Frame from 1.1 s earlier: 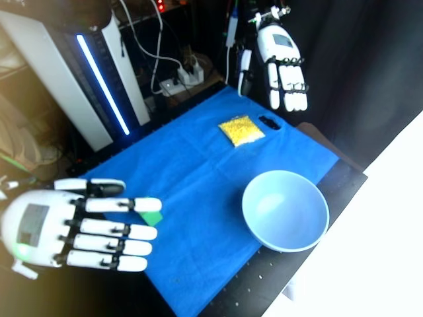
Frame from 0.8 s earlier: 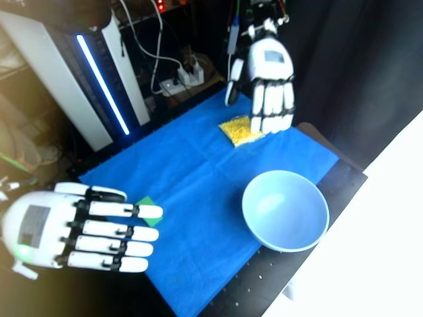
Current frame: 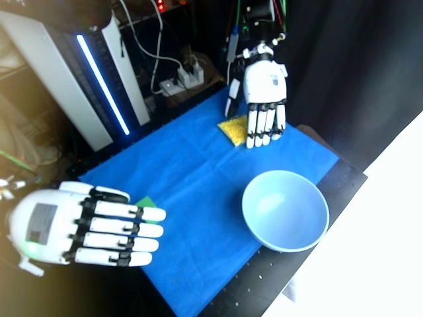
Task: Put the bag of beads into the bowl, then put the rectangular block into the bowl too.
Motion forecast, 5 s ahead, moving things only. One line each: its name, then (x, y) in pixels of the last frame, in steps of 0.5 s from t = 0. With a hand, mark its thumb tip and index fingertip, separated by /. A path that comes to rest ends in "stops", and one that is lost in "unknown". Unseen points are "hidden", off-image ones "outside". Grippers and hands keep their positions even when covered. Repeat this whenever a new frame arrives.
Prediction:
bag of yellow beads: (241, 130) (258, 122) (292, 115) (294, 168) (287, 195) (278, 216) stops
green rectangular block: (149, 211) (149, 211) (149, 211) (149, 210) hidden hidden hidden (149, 209) (153, 209) (158, 208) (162, 207)
left hand: (129, 199)/(165, 215) (128, 202)/(165, 215) (132, 205)/(169, 217) (135, 206)/(173, 218) (135, 195)/(174, 205) (134, 180)/(173, 189) (137, 184)/(179, 198) (141, 188)/(184, 208) (146, 191)/(184, 207) (151, 195)/(182, 202) (156, 199)/(180, 198)
right hand: (228, 118)/(250, 147) (246, 117)/(258, 133) (282, 112)/(309, 123) (282, 163)/(313, 179) (274, 154)/(317, 176) (264, 130)/(322, 157) (250, 113)/(302, 134) (235, 96)/(283, 110) (233, 95)/(278, 108) (233, 97)/(277, 110) (234, 99)/(276, 113)

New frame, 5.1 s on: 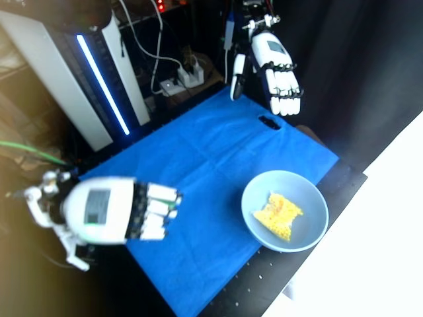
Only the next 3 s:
bag of yellow beads: (278, 216) (278, 216) (278, 216) (284, 217) (288, 218) stops
green rectangular block: (163, 207) (201, 198) (239, 189) hidden hidden hidden (266, 208)
left hand: (157, 200)/(180, 197) (194, 192)/(218, 189) (231, 185)/(256, 181) (259, 155)/(327, 152) (248, 133)/(348, 126) (183, 132)/(245, 115) (126, 137)/(135, 121)
right hand: (234, 100)/(276, 114) (232, 100)/(274, 115) (231, 100)/(272, 116) (233, 102)/(276, 119) (232, 97)/(278, 110) (225, 79)/(279, 74) (216, 65)/(276, 44)

